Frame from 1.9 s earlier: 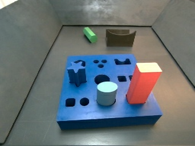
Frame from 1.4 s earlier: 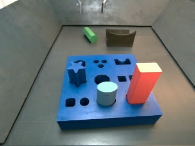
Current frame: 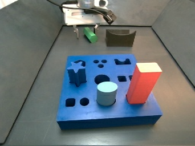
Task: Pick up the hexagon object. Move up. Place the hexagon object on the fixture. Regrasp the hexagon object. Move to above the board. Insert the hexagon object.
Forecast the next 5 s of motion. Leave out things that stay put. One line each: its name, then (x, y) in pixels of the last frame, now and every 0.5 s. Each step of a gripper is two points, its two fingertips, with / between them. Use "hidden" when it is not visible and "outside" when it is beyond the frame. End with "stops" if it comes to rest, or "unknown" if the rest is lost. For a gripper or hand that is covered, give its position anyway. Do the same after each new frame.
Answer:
green hexagonal peg: (90, 35) (89, 35) (88, 36) (88, 34) (88, 29) (88, 20) (88, 10) (90, 3) (96, 3) (104, 3) (115, 3)
gripper: (94, 36)/(79, 37) (90, 36)/(83, 36) (90, 35)/(83, 36) (90, 36)/(83, 37) (90, 29)/(83, 29) (90, 20)/(83, 21) (90, 11)/(82, 12) (89, 0)/(81, 1) (100, 2)/(90, 3) (110, 4)/(100, 5) (119, 4)/(109, 5)

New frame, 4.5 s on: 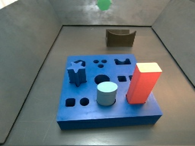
green hexagonal peg: (104, 3) (115, 3) (117, 1) (120, 0) (122, 8) (122, 20) (122, 29) (121, 31) stops
gripper: (110, 4)/(100, 5) (119, 4)/(109, 5) (121, 2)/(112, 2) (125, 2)/(116, 2) (125, 16)/(116, 16) (124, 28)/(117, 28) (129, 36)/(112, 35) (131, 25)/(113, 25) (133, 14)/(115, 13) (138, 3)/(117, 1) (140, 2)/outside

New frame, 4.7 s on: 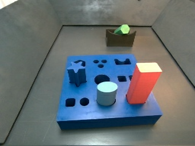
green hexagonal peg: (121, 31) (121, 31) (121, 31) (121, 31) (121, 31) (121, 31) (121, 31) (121, 31) (122, 29) (123, 21) (124, 13)
gripper: (140, 1)/outside (139, 2)/outside (138, 1)/outside outside outside outside (131, 11)/(112, 11) (129, 24)/(111, 25) (129, 32)/(111, 33) (125, 32)/(115, 33) (126, 19)/(118, 19)

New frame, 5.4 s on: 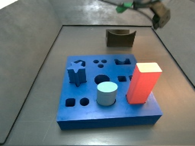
green hexagonal peg: (125, 6) hidden hidden hidden hidden hidden hidden (85, 7) (92, 28) (87, 44) (83, 47)
gripper: (129, 5)/(121, 6) outside outside outside outside outside outside (94, 1)/outside (100, 26)/(87, 23) (94, 44)/(83, 41) (89, 45)/(78, 42)

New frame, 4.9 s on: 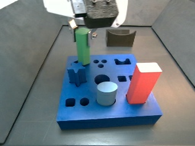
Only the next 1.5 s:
green hexagonal peg: (83, 46) (81, 49) (79, 54) (77, 59)
gripper: (90, 45)/(79, 42) (88, 48)/(77, 45) (83, 51)/(72, 48) (84, 61)/(74, 58)

